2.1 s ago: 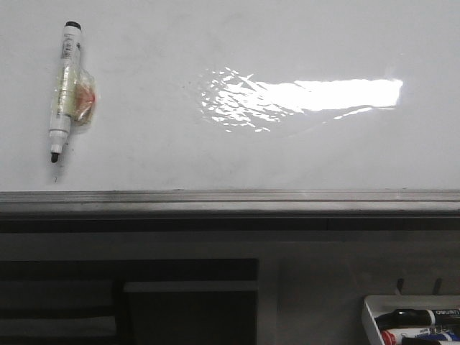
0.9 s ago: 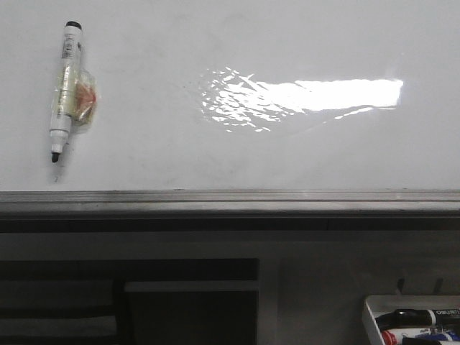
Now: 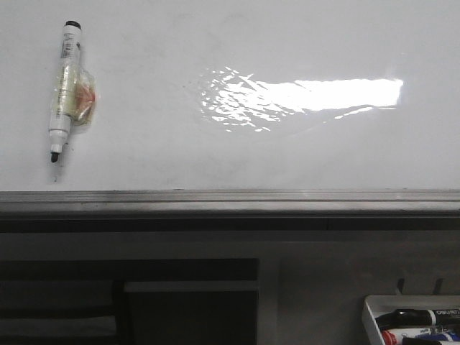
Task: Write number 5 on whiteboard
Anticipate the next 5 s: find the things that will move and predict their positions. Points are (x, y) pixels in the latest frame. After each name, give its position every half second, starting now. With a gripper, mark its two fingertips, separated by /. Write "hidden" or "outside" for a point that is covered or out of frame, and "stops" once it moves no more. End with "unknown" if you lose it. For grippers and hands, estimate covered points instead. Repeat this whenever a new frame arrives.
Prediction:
white marker with taped red magnet: (66, 92) (66, 92) (66, 92) (66, 92) (68, 92) (72, 91) (77, 90) (95, 59) (150, 91) (174, 114) (183, 116)
left gripper: outside outside outside outside outside outside (86, 134)/(69, 118) (88, 113)/(71, 83) (129, 149)/(114, 112) (152, 171)/(138, 133) (148, 168)/(129, 117)
right gripper: outside outside outside outside outside outside outside outside (315, 128)/(381, 119) (192, 87)/(249, 82) (189, 91)/(223, 90)

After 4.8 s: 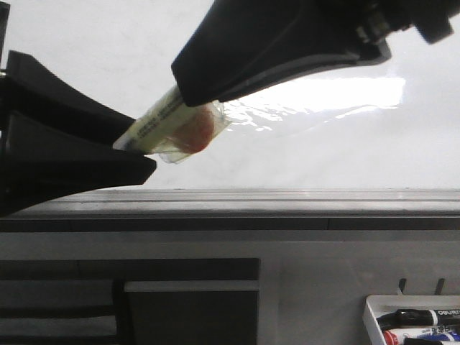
white marker with taped red magnet: (171, 116) (201, 117) (197, 11) (194, 47) (182, 66) (177, 38) (198, 20) (207, 19) (208, 8) (192, 41) (175, 75)
left gripper: (151, 171)/(137, 133) (144, 164)/(119, 92) (29, 41)/(4, 25) outside outside outside outside outside (45, 14)/(25, 0) (107, 72)/(86, 48) (171, 133)/(149, 98)
right gripper: (180, 86)/(216, 86) (201, 98)/(233, 95) (206, 0)/(231, 0) (191, 24)/(218, 27) (179, 43)/(207, 46) (177, 11)/(205, 16) (198, 0)/(224, 3) (208, 0)/(234, 4) (210, 0)/(237, 0) (192, 18)/(223, 21) (172, 37)/(209, 44)

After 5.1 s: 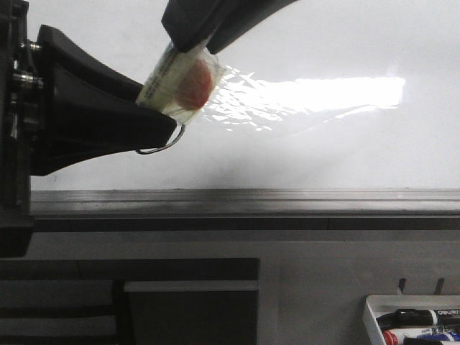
white marker with taped red magnet: (175, 75) (86, 58) (60, 80) stops
left gripper: (171, 133)/(149, 98) (100, 107)/(70, 97) (79, 117)/(49, 124) (92, 109)/(42, 129) outside outside outside outside outside outside outside
right gripper: (172, 37)/(209, 44) (185, 0)/(275, 10) (201, 0)/(282, 9) (206, 1)/(286, 14) outside outside outside outside outside outside outside

